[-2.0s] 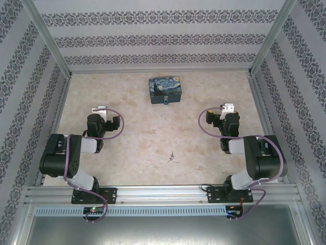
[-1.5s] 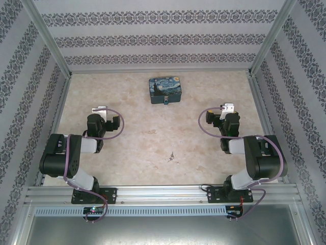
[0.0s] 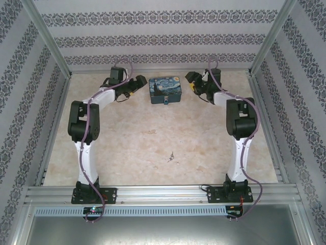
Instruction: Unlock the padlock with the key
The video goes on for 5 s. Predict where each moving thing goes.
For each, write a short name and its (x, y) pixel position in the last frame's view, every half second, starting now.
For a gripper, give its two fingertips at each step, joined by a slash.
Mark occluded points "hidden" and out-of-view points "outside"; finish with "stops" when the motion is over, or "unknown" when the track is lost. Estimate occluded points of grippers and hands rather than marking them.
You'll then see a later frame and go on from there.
Starry Night tin box: (165, 90) (166, 90) (164, 97) (163, 113) (163, 119) stops
small blue padlock: (166, 101) (166, 101) (165, 109) (164, 126) (162, 132) stops
robot's left gripper: (135, 90)/(146, 83) (148, 90)/(158, 83) (149, 96)/(159, 89) (148, 116)/(159, 110) (147, 120)/(159, 114) (138, 110)/(150, 104) (128, 97)/(143, 94) (115, 106)/(131, 102) (119, 114)/(134, 108) (124, 120)/(138, 114) (125, 120)/(139, 114)
robot's right gripper: (186, 76)/(190, 84) (179, 79)/(182, 86) (177, 87)/(180, 92) (176, 108)/(180, 112) (174, 113)/(181, 121) (189, 102)/(202, 109) (204, 105)/(224, 106) (185, 128)/(197, 128) (176, 152)/(185, 153) (169, 152)/(177, 153) (170, 156)/(177, 156)

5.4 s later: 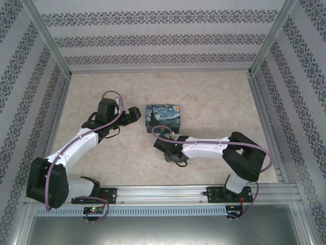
robot's left gripper: (125, 119)/(139, 113) (126, 121)/(140, 115) (129, 122)/(142, 115) (136, 122)/(146, 112) (149, 114)/(151, 102) (162, 108)/(161, 97) (164, 102)/(162, 94) (164, 101)/(162, 95) (164, 102)/(163, 98) (163, 102)/(163, 102) (163, 104)/(163, 104)
robot's right gripper: (171, 156)/(177, 156) (172, 154)/(173, 154) (174, 151)/(175, 151) (176, 138)/(176, 138) (175, 113)/(175, 113) (167, 106)/(167, 106) (165, 105)/(165, 105) (165, 104)/(165, 105) (166, 104)/(166, 105) (166, 104)/(166, 104) (183, 109)/(188, 114)

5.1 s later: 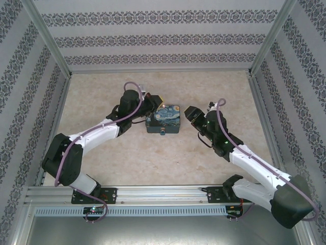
small silver keys on a ring: (163, 105) hidden (169, 105) (174, 102) (174, 101) (174, 101) (174, 101) (173, 104) (172, 106) (172, 108) (172, 109)
robot's left gripper: (163, 100)/(163, 100) (162, 96)/(162, 96) (169, 102)/(169, 102) (175, 95)/(175, 95) (176, 95)/(176, 95) (176, 95)/(176, 95) (168, 101)/(174, 95) (164, 108)/(170, 100) (166, 110)/(170, 103) (169, 110)/(172, 106) (171, 110)/(172, 109)
robot's right gripper: (187, 109)/(191, 114) (180, 107)/(185, 111) (179, 97)/(182, 99) (176, 99)/(177, 101) (174, 100)/(175, 101) (174, 101)/(174, 101) (175, 103)/(175, 103) (173, 109)/(174, 109) (171, 112)/(171, 112) stops

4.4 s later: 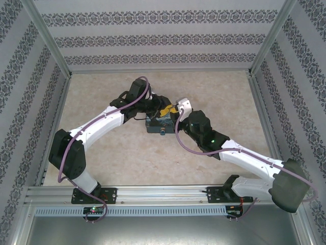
small silver keys on a ring: (172, 108) (172, 109) (172, 110) (171, 104) (171, 99) stops
robot's left gripper: (169, 110)/(172, 106) (171, 110)/(172, 108) (172, 109)/(172, 109) (170, 99)/(170, 99) (171, 90)/(171, 90) stops
robot's right gripper: (171, 110)/(172, 110) (171, 111)/(171, 111) (171, 110)/(178, 107) (184, 100)/(189, 102) (179, 93)/(181, 96) (175, 91)/(175, 94) (174, 93)/(174, 95) (172, 95)/(172, 96) stops

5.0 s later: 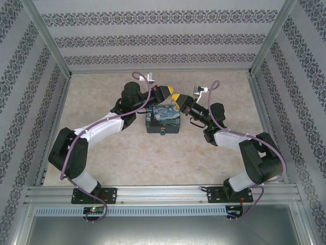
small silver keys on a ring: (172, 99) (174, 101) (175, 103) (175, 108) (172, 116) stops
robot's left gripper: (172, 89)/(173, 89) (173, 90)/(173, 90) (169, 91)/(173, 88) (154, 111)/(164, 109) (157, 136)/(167, 137) (158, 135)/(167, 137) (159, 130)/(167, 133) (163, 129)/(171, 131) (164, 130)/(170, 130) stops
robot's right gripper: (173, 96)/(173, 96) (172, 95)/(172, 96) (173, 98)/(173, 98) (177, 105)/(177, 106) (172, 113)/(172, 114) stops

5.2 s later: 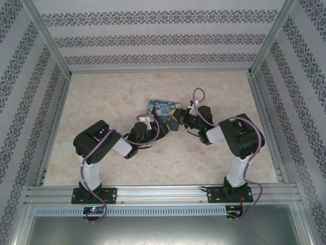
small silver keys on a ring: (170, 116) (170, 116) (170, 116) (170, 116) (171, 118) (175, 130) (174, 142) (173, 138) (173, 135) stops
robot's right gripper: (171, 112)/(171, 112) (171, 112)/(171, 112) (171, 112)/(171, 112) (171, 112)/(171, 112) (172, 111)/(172, 111) (178, 131)/(178, 131) (174, 141)/(174, 141) (174, 137)/(174, 137) (174, 135)/(174, 135) stops

